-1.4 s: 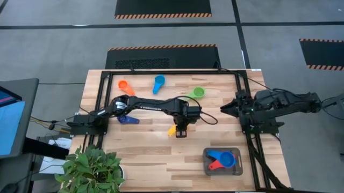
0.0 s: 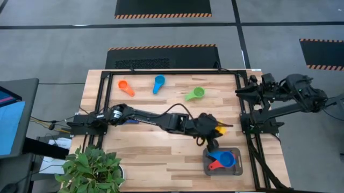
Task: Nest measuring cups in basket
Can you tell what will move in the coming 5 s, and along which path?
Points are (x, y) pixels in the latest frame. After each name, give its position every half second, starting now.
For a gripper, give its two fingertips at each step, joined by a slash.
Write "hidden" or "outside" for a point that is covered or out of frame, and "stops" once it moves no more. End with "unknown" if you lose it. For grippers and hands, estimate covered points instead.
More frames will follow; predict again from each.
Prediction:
yellow measuring cup: (216, 130) (218, 138) (220, 145) (221, 152) (223, 151) (225, 151) (227, 162) stops
robot's left gripper: (222, 135)/(222, 135) (229, 148)/(229, 148) (228, 158)/(228, 158) (227, 159)/(227, 159) (229, 160)/(229, 161) (230, 153)/(231, 158) (230, 160)/(231, 164) (230, 161)/(231, 165) (230, 161)/(231, 165) (227, 175)/(225, 178) (175, 151)/(174, 155)
robot's right gripper: (235, 96)/(234, 92) (234, 98)/(233, 94) (233, 99)/(232, 95) (233, 99)/(232, 95) (233, 99)/(232, 95) (233, 99)/(232, 95) (233, 100)/(232, 96) (234, 101)/(232, 97) (234, 101)/(233, 97) (251, 124)/(245, 120) (233, 143)/(231, 141)

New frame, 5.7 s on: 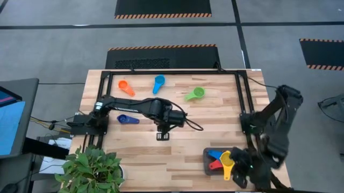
yellow measuring cup: (227, 162) (227, 162) (227, 162) (227, 162) (227, 162) (227, 162) (227, 162) (227, 162) (222, 161) (217, 161) (215, 160)
large blue measuring cup: (224, 158) (224, 158) (224, 158) (224, 158) (224, 158) (224, 158) (224, 158) (224, 158) (219, 157) (215, 156) (213, 155)
red measuring cup: (223, 162) (223, 162) (223, 162) (223, 162) (223, 162) (223, 162) (223, 162) (223, 162) (218, 161) (214, 159) (212, 159)
robot's left gripper: (165, 120)/(165, 126) (143, 114)/(145, 119) (145, 117)/(147, 122) (146, 117)/(148, 122) (148, 117)/(150, 122) (148, 117)/(150, 122) (148, 117)/(150, 122) (149, 117)/(151, 122) (151, 117)/(153, 122) stops
robot's right gripper: (232, 174)/(232, 174) (236, 175)/(236, 174) (234, 173)/(235, 172) (236, 171)/(236, 170) (235, 172)/(236, 171) (234, 172)/(235, 171) (233, 173)/(234, 172) (235, 170)/(235, 170) (230, 175)/(230, 174) (216, 171)/(216, 170) (208, 174)/(209, 172)

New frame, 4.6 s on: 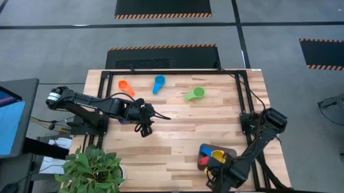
yellow measuring cup: (216, 160) (215, 160) (213, 159) (213, 160) (214, 159) (214, 160) (215, 161) (214, 161) hidden hidden (219, 171)
gray basket: (217, 160) (216, 159) (214, 159) (214, 159) (214, 158) (215, 158) (216, 160) (216, 162) (216, 166) (216, 169) (217, 170)
robot's left gripper: (153, 117)/(154, 122) (152, 117)/(154, 122) (152, 117)/(154, 122) (152, 117)/(154, 122) (172, 134)/(173, 139) (195, 130)/(196, 134) (202, 139)/(203, 144) (202, 141)/(203, 145) (201, 145)/(202, 149) (201, 144)/(201, 149) (189, 131)/(190, 135)
robot's right gripper: (213, 171)/(214, 170) (208, 173)/(209, 172) (202, 166)/(203, 165) (212, 176)/(212, 175) (213, 173)/(214, 172) (213, 175)/(214, 174) (213, 175)/(213, 175) (206, 174)/(207, 173) (203, 172)/(204, 171) (202, 170)/(203, 169) (213, 157)/(213, 157)

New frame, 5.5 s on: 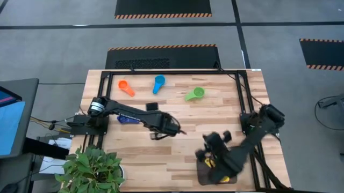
robot's left gripper: (153, 116)/(154, 121) (133, 104)/(133, 106) (139, 83)/(140, 84) (140, 85)/(141, 85) (161, 90)/(163, 91) (163, 90)/(168, 94) (164, 92)/(169, 96) (164, 94)/(169, 98) (165, 96)/(170, 101) (166, 100)/(171, 104) (166, 102)/(171, 107)
robot's right gripper: (202, 134)/(203, 133) (204, 84)/(205, 84) (196, 63)/(197, 62) (200, 63)/(201, 63) (192, 76)/(194, 74) (197, 84)/(203, 81) (193, 93)/(198, 90) (197, 100)/(200, 95) (195, 99)/(197, 95) (197, 100)/(198, 97) (198, 104)/(200, 102)

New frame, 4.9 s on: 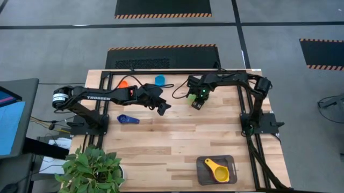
green measuring cup: (196, 96) (204, 106) (211, 116) (218, 137) (221, 164) (220, 171) stops
robot's left gripper: (166, 102)/(171, 106) (166, 102)/(170, 107) (166, 102)/(170, 107) (166, 102)/(170, 108) (165, 99)/(169, 105) (165, 99)/(169, 105) (165, 99)/(169, 105) (161, 104)/(165, 110) (149, 91)/(154, 97) (163, 84)/(169, 88) (165, 80)/(171, 85)
robot's right gripper: (198, 104)/(200, 101) (197, 102)/(197, 102) (204, 109)/(204, 109) (217, 147)/(217, 147) (216, 173)/(216, 172) (216, 177)/(217, 177) (216, 173)/(219, 173) (200, 116)/(203, 115) (183, 78)/(185, 77) (182, 76)/(184, 75) (184, 84)/(186, 82)

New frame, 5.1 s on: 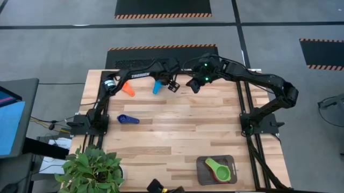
small light blue measuring cup: (159, 83) (159, 83) (159, 84) (159, 84) (160, 85) (164, 90) (176, 105) (189, 123) (202, 139) (213, 144) (213, 150)
robot's left gripper: (165, 82)/(171, 87) (161, 81)/(167, 85) (159, 80)/(165, 82) (161, 81)/(168, 84) (161, 83)/(165, 85) (170, 92)/(170, 92) (184, 105)/(184, 105) (194, 127)/(194, 127) (212, 144)/(212, 144) (221, 148)/(221, 148) (220, 156)/(220, 156)
robot's right gripper: (185, 85)/(186, 83) (186, 85)/(187, 83) (186, 86)/(187, 84) (186, 86)/(187, 84) (186, 87)/(187, 85) (185, 91)/(186, 89) (198, 94)/(197, 92) (214, 120)/(211, 116) (235, 149)/(231, 146) (257, 167)/(251, 165) (292, 169)/(284, 166)

